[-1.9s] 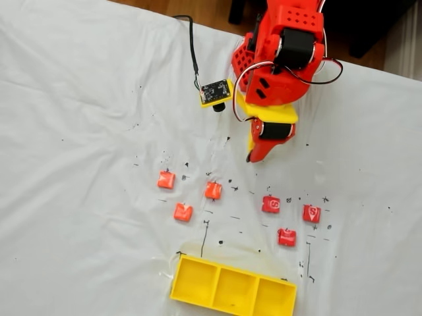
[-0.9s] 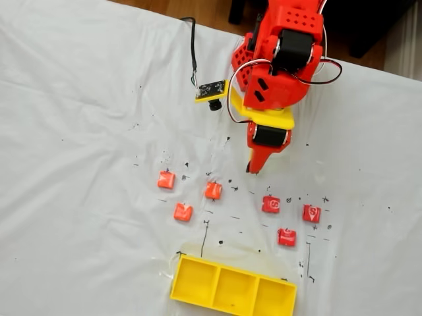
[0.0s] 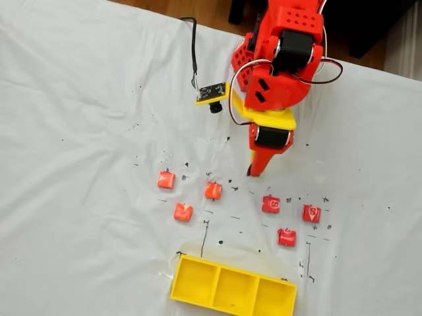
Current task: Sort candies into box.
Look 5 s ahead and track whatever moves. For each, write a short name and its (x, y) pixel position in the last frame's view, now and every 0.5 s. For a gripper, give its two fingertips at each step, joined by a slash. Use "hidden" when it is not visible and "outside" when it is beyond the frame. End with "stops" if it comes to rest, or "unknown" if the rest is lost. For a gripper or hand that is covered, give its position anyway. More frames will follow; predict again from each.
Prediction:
red and yellow gripper: (250, 176)/(249, 172) (261, 171)/(260, 167) (294, 163)/(293, 159) (320, 162)/(320, 158) (312, 202)/(312, 197) (311, 232)/(311, 201) (310, 234)/(311, 203) (309, 237)/(311, 204) (310, 231)/(311, 206) (311, 222)/(311, 208) (310, 226)/(310, 210)

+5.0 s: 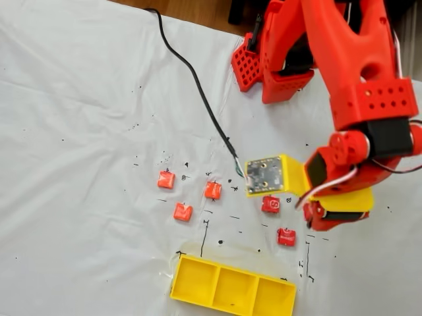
red wrapped candy: (312, 214) (282, 275) (276, 280) (270, 285) (264, 290) stops
red and yellow gripper: (310, 226)/(310, 210) (279, 290)/(280, 274) (280, 299)/(279, 278) (282, 307)/(279, 282) (284, 315)/(279, 286) (284, 277)/(283, 256) (283, 257)/(285, 235) (282, 259)/(285, 229) (283, 262)/(285, 229) (284, 264)/(286, 229) (286, 244)/(287, 230)

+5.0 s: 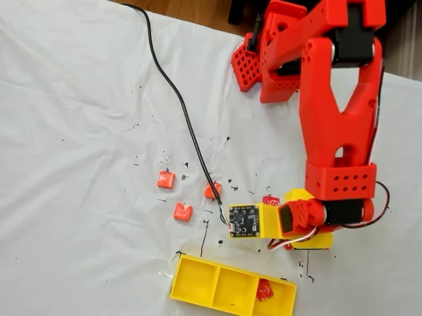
red wrapped candy: (286, 237) (286, 237) (260, 267) (239, 290) (229, 293) (222, 295) stops
red and yellow gripper: (286, 244)/(287, 230) (283, 248)/(284, 232) (256, 278)/(258, 262) (234, 302)/(237, 286) (240, 310)/(240, 286) (256, 261)/(256, 251) (278, 209)/(276, 196) (274, 229)/(271, 195) (273, 230)/(270, 196) (272, 230)/(270, 196) (272, 216)/(270, 198)

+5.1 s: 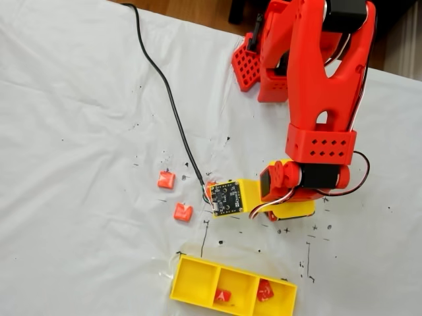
red wrapped candy: (271, 205) (237, 236) (216, 259) (194, 283) (191, 286) stops
red and yellow gripper: (272, 213)/(270, 198) (232, 249)/(235, 232) (212, 271)/(215, 255) (192, 294)/(194, 278) (194, 312)/(194, 278) (201, 271)/(202, 256) (213, 224)/(214, 211) (211, 214)/(213, 190) (214, 217)/(213, 184) (211, 218)/(211, 182) (205, 221)/(208, 185)

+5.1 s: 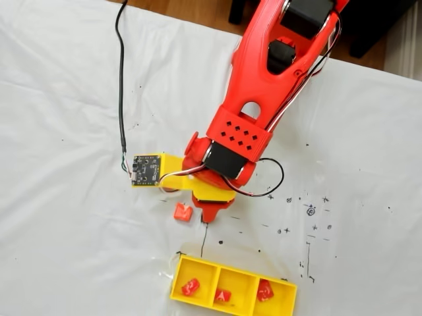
red and yellow gripper: (204, 222)/(208, 186) (204, 215)/(207, 186) (210, 213)/(212, 182) (209, 213)/(212, 182) (208, 213)/(211, 183) (209, 208)/(211, 184) (222, 211)/(224, 197) (248, 251)/(250, 237) (271, 304)/(272, 289) (272, 310)/(273, 295) (270, 305)/(272, 291)

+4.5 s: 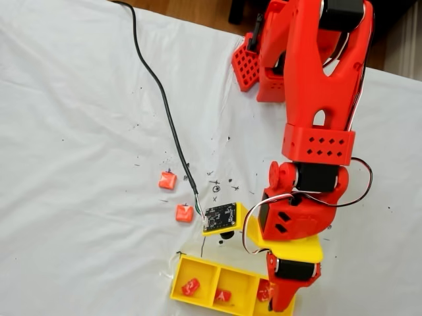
red and yellow gripper: (272, 310)/(273, 295) (270, 305)/(272, 291) (269, 300)/(271, 286) (268, 294)/(270, 282) (233, 256)/(235, 244) (199, 217)/(201, 207) (183, 203)/(185, 192) (180, 210)/(182, 194) (180, 228)/(182, 200) (179, 246)/(183, 206) (180, 248)/(183, 207)

